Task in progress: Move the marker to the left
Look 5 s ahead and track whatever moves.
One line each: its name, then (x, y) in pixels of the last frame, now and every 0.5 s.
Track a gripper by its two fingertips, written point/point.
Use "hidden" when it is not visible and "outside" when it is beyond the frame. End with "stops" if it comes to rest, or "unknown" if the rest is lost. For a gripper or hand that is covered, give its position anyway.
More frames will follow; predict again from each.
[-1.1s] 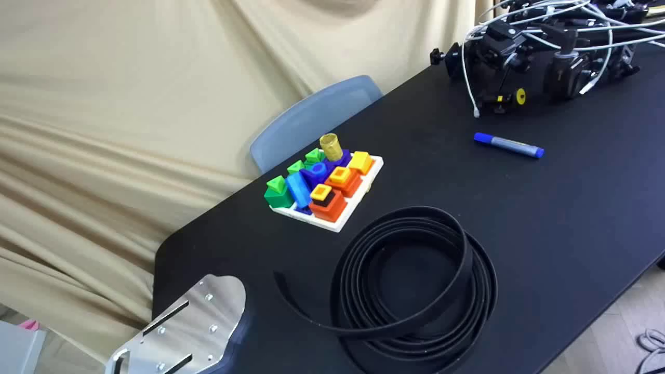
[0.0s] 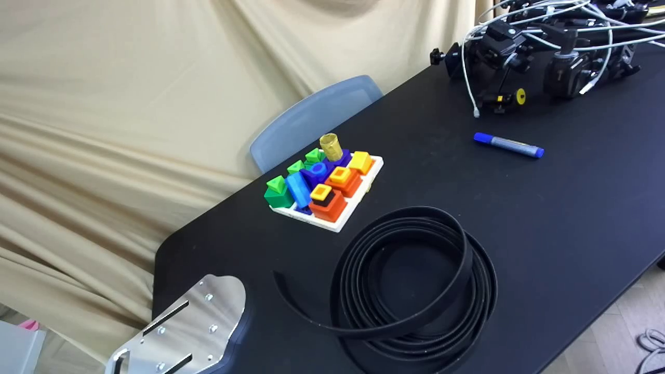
blue and grey marker: (508, 144) (508, 144) (508, 144) (508, 144) (508, 144) (508, 144) (508, 144) (509, 142) (505, 139) (474, 128) (441, 134)
black robot gripper: outside outside (532, 45)/(568, 26) (521, 91)/(558, 67) (515, 110)/(553, 83) (510, 129)/(548, 101) (507, 149)/(542, 120) (507, 145)/(527, 128) (503, 141)/(510, 133) (471, 132)/(477, 124) (439, 138)/(445, 130)

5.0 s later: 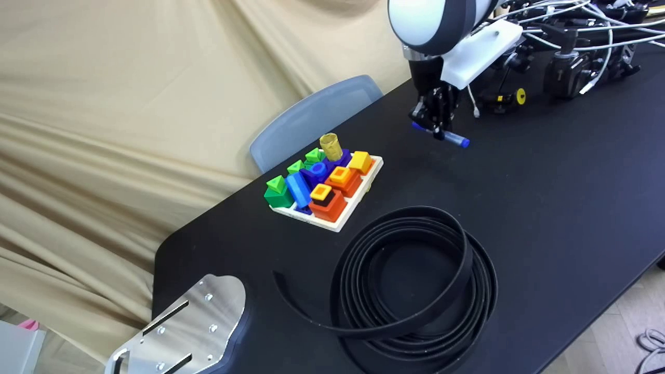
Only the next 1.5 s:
blue and grey marker: (441, 134) (434, 152) (436, 159) (434, 161)
black robot gripper: (439, 138)/(445, 130) (431, 156)/(438, 148) (430, 161)/(441, 152) (418, 160)/(448, 139)

